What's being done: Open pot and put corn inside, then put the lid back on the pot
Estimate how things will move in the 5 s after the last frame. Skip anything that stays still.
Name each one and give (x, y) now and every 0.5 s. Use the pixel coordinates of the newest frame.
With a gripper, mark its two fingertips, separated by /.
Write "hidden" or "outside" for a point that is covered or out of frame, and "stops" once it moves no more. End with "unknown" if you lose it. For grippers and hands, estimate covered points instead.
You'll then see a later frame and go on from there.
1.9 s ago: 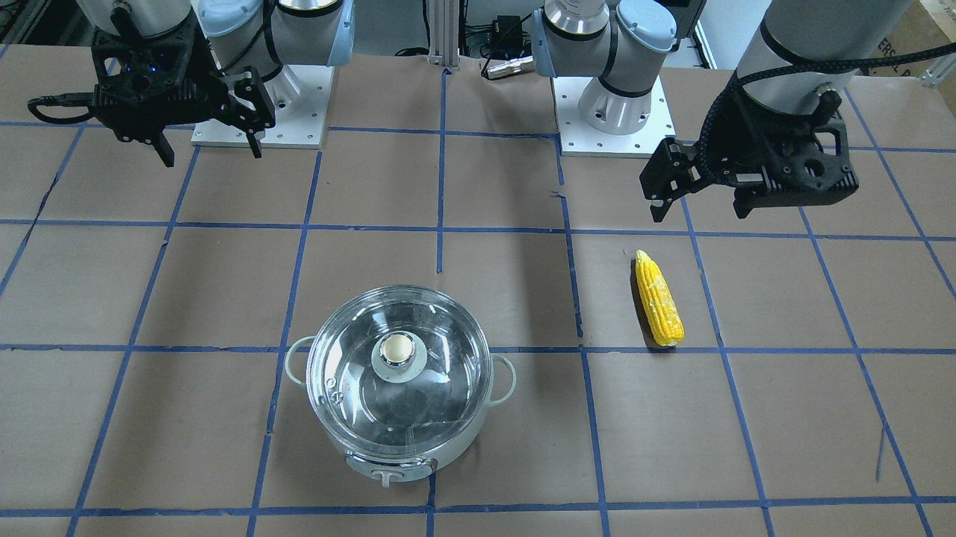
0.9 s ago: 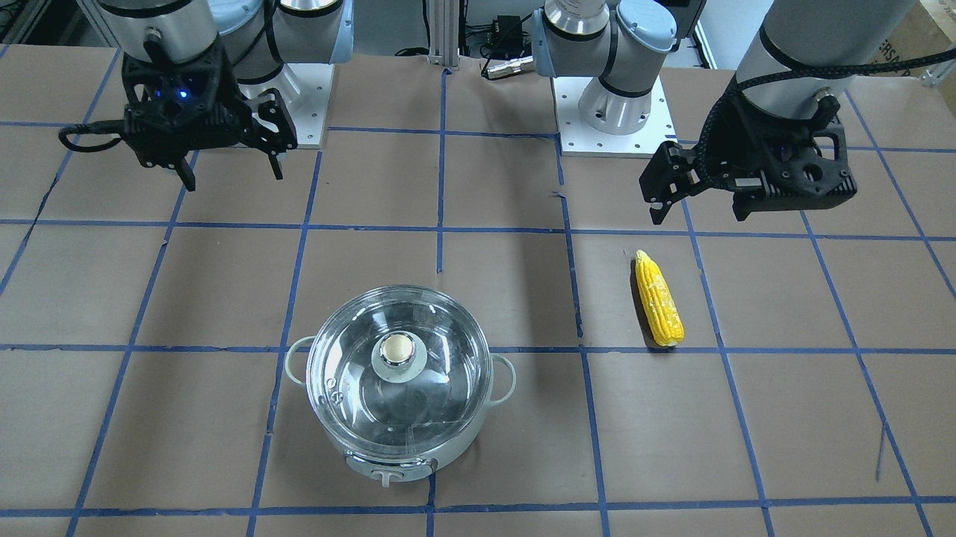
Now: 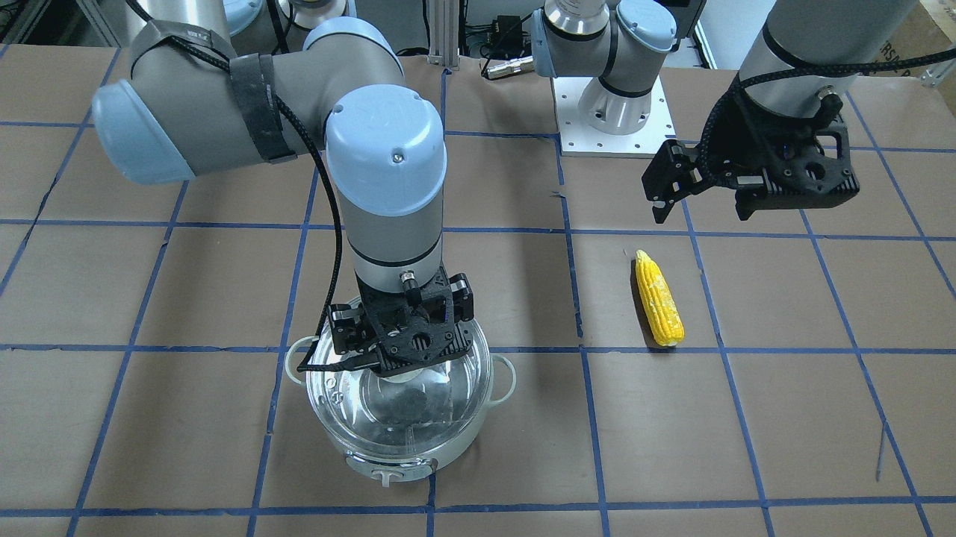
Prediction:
glass pot lid with knob: (399, 371) (399, 371) (399, 371) (399, 371) (399, 371) (398, 371) (343, 359) (241, 336) (139, 313) (94, 314) (80, 331)
robot's left gripper: (736, 214)/(660, 217) (731, 213)/(657, 216) (728, 215)/(655, 218) (727, 216)/(655, 219) (729, 218)/(656, 221) (729, 217)/(657, 220) (737, 218)/(664, 221) (743, 228)/(676, 228) (721, 271)/(666, 274) (693, 303)/(643, 308) (683, 317)/(640, 321)
robot's right gripper: (439, 340)/(369, 358) (441, 342)/(376, 364) (431, 354)/(363, 360) (426, 353)/(362, 351) (425, 353)/(364, 351) (413, 355)/(377, 354) (414, 357)/(376, 357) (355, 305)/(307, 309) (151, 270)/(92, 274) (106, 280)/(46, 282) (98, 307)/(41, 308)

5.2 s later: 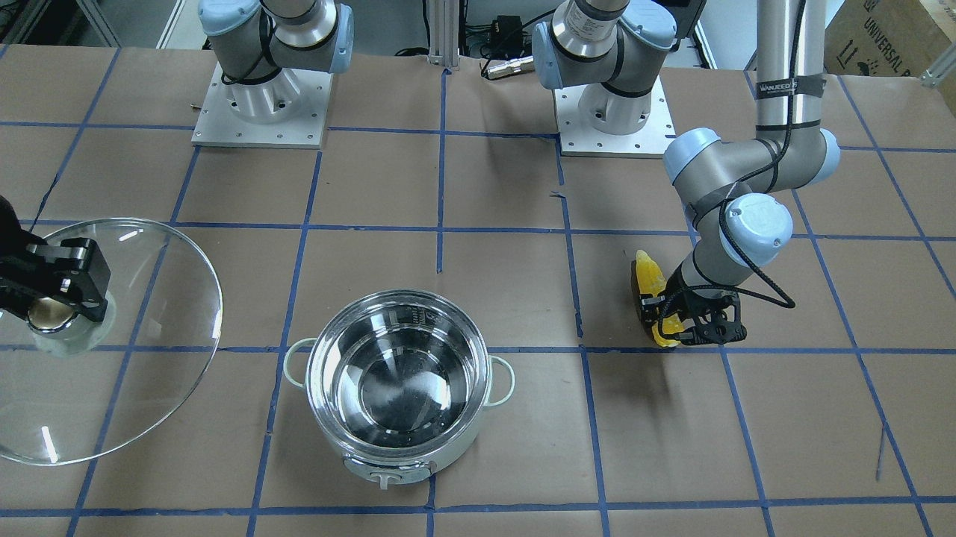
glass pot lid with knob: (75, 342) (74, 349) (73, 357) (75, 361) (76, 362) (77, 362) (100, 363) (141, 365) (183, 367) (268, 373) (324, 374)
yellow corn cob: (659, 300) (642, 298) (625, 296) (549, 331) (465, 372) (433, 382) (418, 387) stops
robot's left gripper: (676, 320)/(646, 322) (665, 320)/(649, 322) (624, 327)/(605, 329) (546, 364)/(524, 363) (473, 394)/(452, 392) (434, 394)/(414, 392) (428, 394)/(402, 392) (448, 393)/(381, 386) (520, 372)/(447, 367) (657, 294)/(583, 290) (713, 239)/(637, 240)
robot's right gripper: (95, 313)/(38, 314) (91, 325)/(35, 326) (94, 333)/(38, 334) (97, 335)/(42, 336) (98, 336)/(43, 337) (99, 337)/(45, 337) (100, 337)/(46, 337) (104, 343)/(50, 343) (177, 341)/(124, 345) (329, 356)/(285, 360) (372, 350)/(332, 352)

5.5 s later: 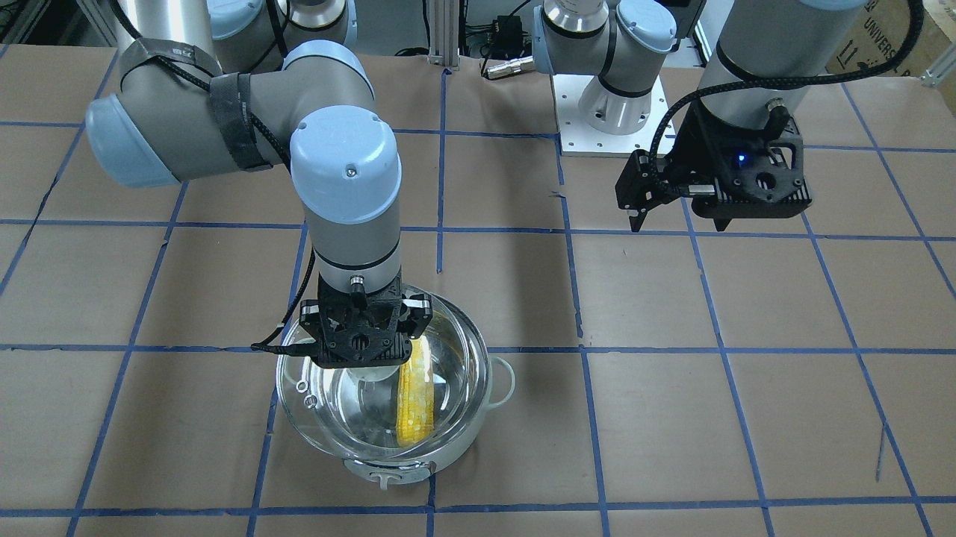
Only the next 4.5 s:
glass pot lid with knob: (376, 376) (384, 375) (391, 374) stops
robot's left gripper: (714, 225)/(637, 226) (713, 220)/(636, 221) (714, 219)/(637, 220) (712, 215)/(636, 215) (712, 213)/(636, 214) stops
robot's right gripper: (390, 352)/(352, 353) (403, 351)/(365, 353) (408, 354)/(371, 355) (409, 357)/(372, 358) (413, 360)/(376, 361) (414, 359)/(376, 361) (430, 355)/(361, 358) (399, 358)/(324, 363) (282, 313)/(195, 325) (263, 206)/(178, 215)

